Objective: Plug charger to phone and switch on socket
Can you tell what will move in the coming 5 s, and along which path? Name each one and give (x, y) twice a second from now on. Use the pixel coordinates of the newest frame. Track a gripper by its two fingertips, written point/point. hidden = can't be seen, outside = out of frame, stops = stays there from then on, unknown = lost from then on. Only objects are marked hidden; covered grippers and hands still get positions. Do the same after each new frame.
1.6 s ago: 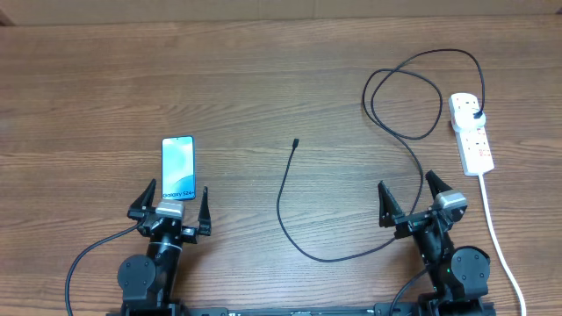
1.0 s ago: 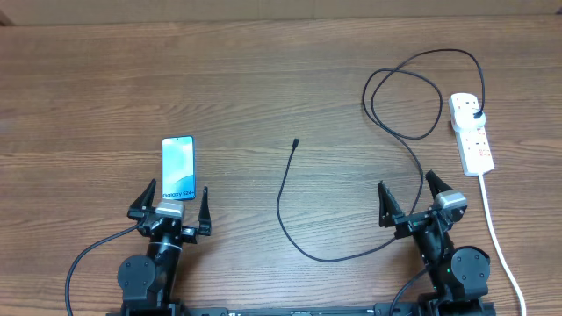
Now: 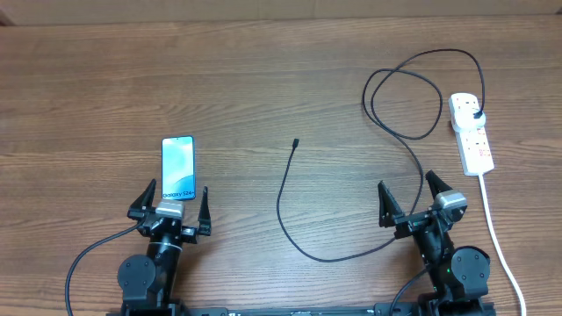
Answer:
robot's left gripper: (157, 181)/(205, 188) (157, 181)/(205, 188) (157, 181)/(205, 188) (157, 181)/(205, 188) (157, 181)/(205, 188) (157, 181)/(205, 188) (157, 181)/(205, 188) (157, 183)/(205, 189) (153, 182)/(202, 188) (149, 174)/(199, 180) (147, 159)/(197, 165)

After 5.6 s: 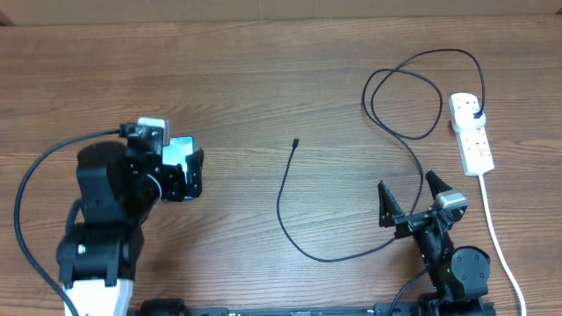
robot's left gripper: (152, 149)/(201, 154) (163, 144)/(209, 147) (167, 158)/(210, 158) (154, 163)/(195, 157) (155, 167)/(194, 164) (158, 168)/(196, 165) stops

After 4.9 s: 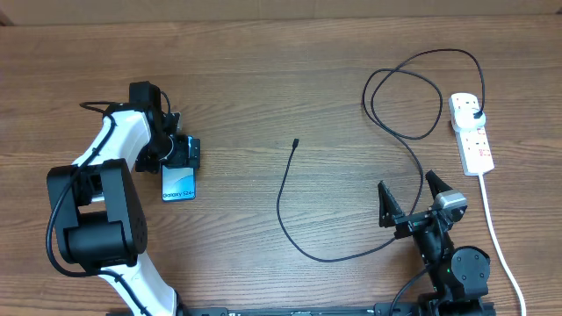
smartphone with blue screen: (178, 168) (178, 168) (179, 168) (184, 172) (190, 174) (204, 174) (218, 175) (224, 175) (224, 168) (227, 143) (259, 145)
robot's left gripper: (161, 168)/(199, 165) (161, 168)/(199, 165) (164, 169)/(199, 164) (169, 176)/(204, 168) (173, 179)/(204, 171) (197, 178)/(228, 174) (204, 176)/(241, 172) (209, 176)/(239, 172) (206, 173)/(237, 170) (213, 140)/(245, 135) (248, 143)/(276, 129)

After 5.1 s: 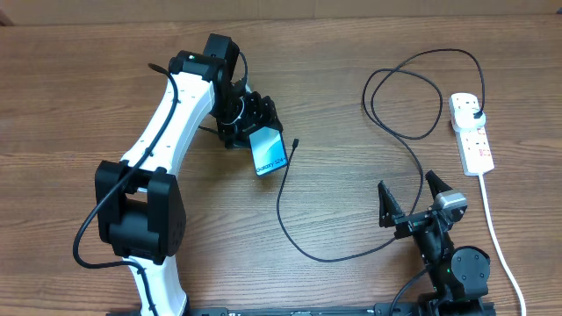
smartphone with blue screen: (265, 145) (270, 148) (275, 145) (280, 142) (284, 140) (282, 136) (283, 130) (280, 124) (275, 121) (265, 126) (262, 136)
robot's left gripper: (253, 144)/(280, 128) (258, 148)/(284, 131) (259, 149)/(283, 130) (271, 150)/(292, 125) (277, 150)/(295, 122) (275, 145)/(291, 115) (278, 144)/(290, 112) (273, 136)/(282, 102) (270, 135)/(278, 102) (262, 140)/(272, 108) (254, 149)/(268, 120)

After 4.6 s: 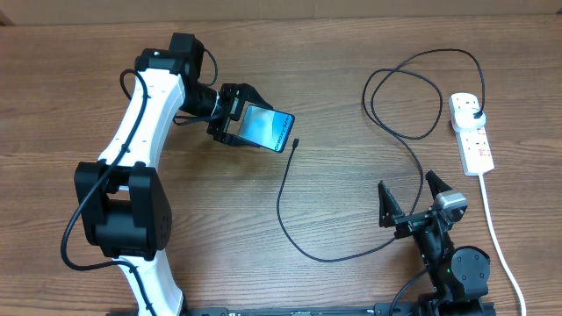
smartphone with blue screen: (263, 127) (262, 139) (259, 144) (258, 144) (259, 142) (260, 141) (262, 141) (266, 142) (275, 146) (275, 148) (281, 145)
robot's left gripper: (260, 142)/(270, 110) (252, 150)/(268, 122) (247, 154)/(265, 128) (246, 154)/(264, 128) (247, 152)/(265, 125) (248, 152)/(264, 125) (249, 151)/(264, 123) (262, 154)/(277, 127) (267, 157)/(283, 129) stops
robot's right gripper: (383, 184)/(427, 173) (373, 190)/(414, 174) (357, 205)/(386, 188) (356, 186)/(384, 175) (338, 155)/(361, 153) (309, 150)/(327, 158) (294, 143)/(309, 154) (288, 140)/(301, 149) (284, 147)/(292, 152) (284, 150)/(288, 153) (285, 149)/(286, 150)

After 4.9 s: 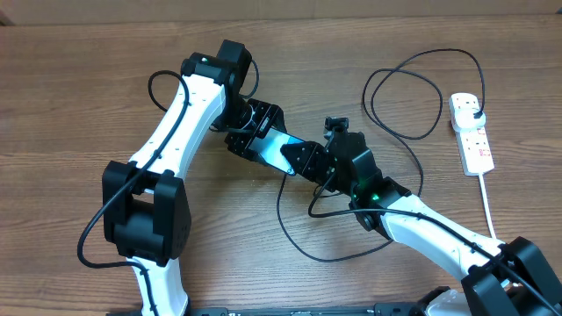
smartphone with blue screen: (275, 149) (305, 128) (335, 107) (332, 95) (329, 82) (326, 72) (325, 72) (323, 71) (304, 74) (259, 81) (218, 84)
robot's left gripper: (268, 161)/(283, 134) (267, 164)/(288, 126) (289, 119)/(315, 89) (316, 83)/(331, 57) (320, 74)/(328, 55) (322, 67)/(324, 62) (322, 66)/(323, 62) (323, 65)/(324, 62) (322, 63)/(322, 62) (272, 80)/(272, 80) (210, 74)/(210, 74)
robot's right gripper: (285, 149)/(286, 150) (291, 143)/(292, 143) (347, 112)/(347, 112) (352, 78)/(352, 78) (333, 84)/(333, 84) (334, 80)/(334, 80) (333, 81)/(333, 81) (333, 80)/(333, 80) (327, 79)/(323, 94) (359, 119)/(366, 138) (338, 150)/(354, 161)

